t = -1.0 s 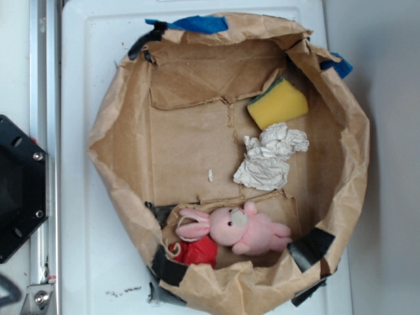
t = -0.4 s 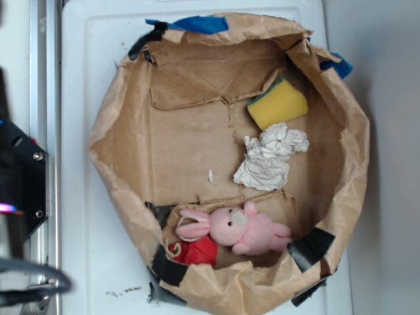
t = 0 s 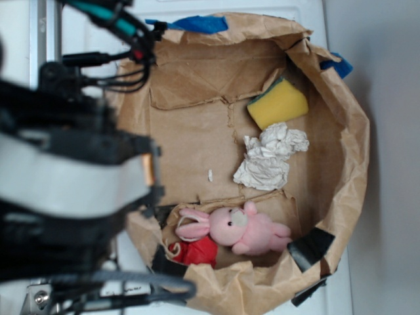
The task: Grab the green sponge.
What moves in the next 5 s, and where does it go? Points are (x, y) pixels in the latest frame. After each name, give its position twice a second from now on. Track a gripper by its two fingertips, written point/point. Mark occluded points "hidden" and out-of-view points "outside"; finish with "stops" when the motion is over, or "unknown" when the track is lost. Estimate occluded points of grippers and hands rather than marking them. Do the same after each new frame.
robot's right gripper: (101, 145)/(103, 246) (127, 142)/(142, 230) (127, 142)/(141, 230) (166, 139)/(190, 219) (209, 139)/(240, 207) (216, 133)/(251, 188) (222, 127)/(259, 180) (233, 124)/(272, 174) (247, 131)/(286, 178) (258, 130)/(299, 176) (256, 107)/(299, 153)

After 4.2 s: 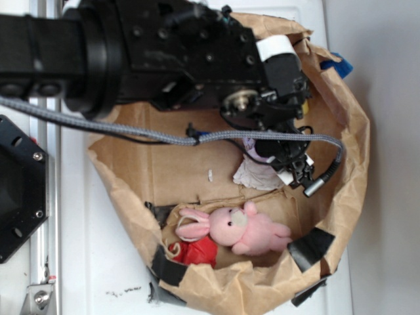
yellow and green sponge: (278, 104) (278, 104) (278, 104) (278, 104) (278, 104) (279, 105) (282, 108) (280, 111) (276, 113) (269, 111) (257, 102)
crumpled white paper: (270, 156) (270, 156) (270, 156) (270, 156) (270, 156) (265, 160) (246, 157) (231, 152) (229, 155) (227, 152) (226, 136)
robot's right gripper: (251, 131)/(291, 178) (256, 130)/(297, 175) (257, 97)/(300, 142) (260, 89)/(303, 130) (269, 92)/(310, 133) (270, 102)/(311, 142) (264, 113)/(300, 155) (261, 117)/(293, 159) (266, 126)/(288, 153) (254, 127)/(277, 156) (212, 109)/(242, 145)

